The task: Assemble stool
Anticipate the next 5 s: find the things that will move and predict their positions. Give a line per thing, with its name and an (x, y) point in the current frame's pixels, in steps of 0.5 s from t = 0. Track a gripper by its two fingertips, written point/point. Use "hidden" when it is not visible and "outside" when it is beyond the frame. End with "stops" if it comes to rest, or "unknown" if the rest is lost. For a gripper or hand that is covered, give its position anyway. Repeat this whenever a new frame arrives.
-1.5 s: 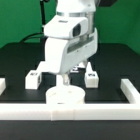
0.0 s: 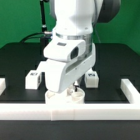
round white stool seat: (65, 98) (65, 98) (86, 97) (107, 97) (111, 97) stops
gripper: (73, 93)/(74, 92) (73, 93)/(74, 92) (95, 93)/(95, 92) (116, 91)/(116, 91) (115, 92)/(117, 89) (111, 79)/(118, 70) (83, 77)/(94, 69) (81, 77)/(95, 69) (78, 77)/(100, 75) (80, 77)/(102, 76) (81, 77)/(103, 76)

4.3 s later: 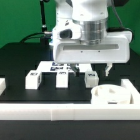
white tagged stool leg: (91, 79) (91, 79) (91, 79) hidden hidden hidden (108, 59) (117, 58) (119, 64) (123, 66) (127, 68)
gripper: (79, 76)/(102, 76) (81, 77)/(103, 77) (80, 76)/(102, 76) (82, 80)/(101, 80) (86, 80)/(97, 80) (98, 64)/(110, 63) (103, 59)/(115, 58) (110, 57)/(124, 56) (112, 60)/(126, 58) (121, 59)/(135, 57) (122, 63)/(136, 61)

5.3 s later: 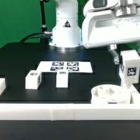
white tagged stool leg: (129, 69) (130, 73) (125, 74) (125, 77) (127, 78) (125, 79) stops
gripper: (122, 63)/(136, 61) (123, 67)/(136, 66) (118, 68)/(132, 66) (118, 72)/(131, 70) (119, 73)/(133, 71) (116, 73)/(137, 70) (114, 68)/outside (115, 63)/outside (115, 64)/outside (116, 67)/outside (114, 74)/(138, 69)

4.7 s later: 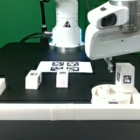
round white stool seat: (111, 96) (111, 96) (112, 97) (112, 97) (112, 97) (110, 93) (109, 93) stops
white tagged stool leg: (125, 79) (125, 79) (126, 79) (127, 80) (128, 80) (129, 79) (126, 79) stops
gripper: (115, 70)/outside (117, 73)/(136, 70) (120, 72)/(133, 70) (122, 71)/(136, 72) (128, 70)/(138, 74) (134, 70)/(136, 76) (136, 68)/(139, 78) (131, 61)/outside (122, 63)/outside (115, 67)/outside (116, 71)/(135, 64)

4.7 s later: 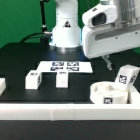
round white stool seat: (109, 93) (109, 93) (109, 93) (110, 93) (110, 94) (111, 96) (109, 96) stops
white tagged stool leg: (126, 79) (126, 79) (126, 79) (126, 79) (123, 79) (121, 81) (119, 81) (120, 82) stops
gripper: (114, 68)/(139, 62) (119, 72)/(134, 65) (123, 74)/(133, 69) (122, 74)/(132, 71) (116, 74)/(129, 72) (115, 73)/(127, 73) (116, 73)/(123, 75) (121, 73)/(120, 76) (126, 63)/(129, 67) (123, 62)/(137, 63) (121, 61)/outside

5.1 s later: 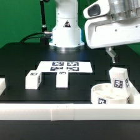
round white stool seat: (110, 95) (110, 95) (110, 95) (110, 95) (110, 95) (111, 96) (112, 97) (112, 98) (112, 97) (111, 97) (110, 95)
white tagged stool leg: (120, 82) (120, 82) (120, 82) (120, 82) (120, 82) (123, 82) (125, 83) (127, 84) (128, 84) stops
gripper: (119, 62)/outside (116, 66)/outside (121, 69)/(135, 62) (118, 78)/(129, 70) (117, 80)/(126, 74) (117, 79)/(127, 76) (120, 78)/(134, 78) (121, 77)/(134, 79) (127, 77)/(133, 79) (130, 76)/(130, 80) (133, 72)/(129, 78)

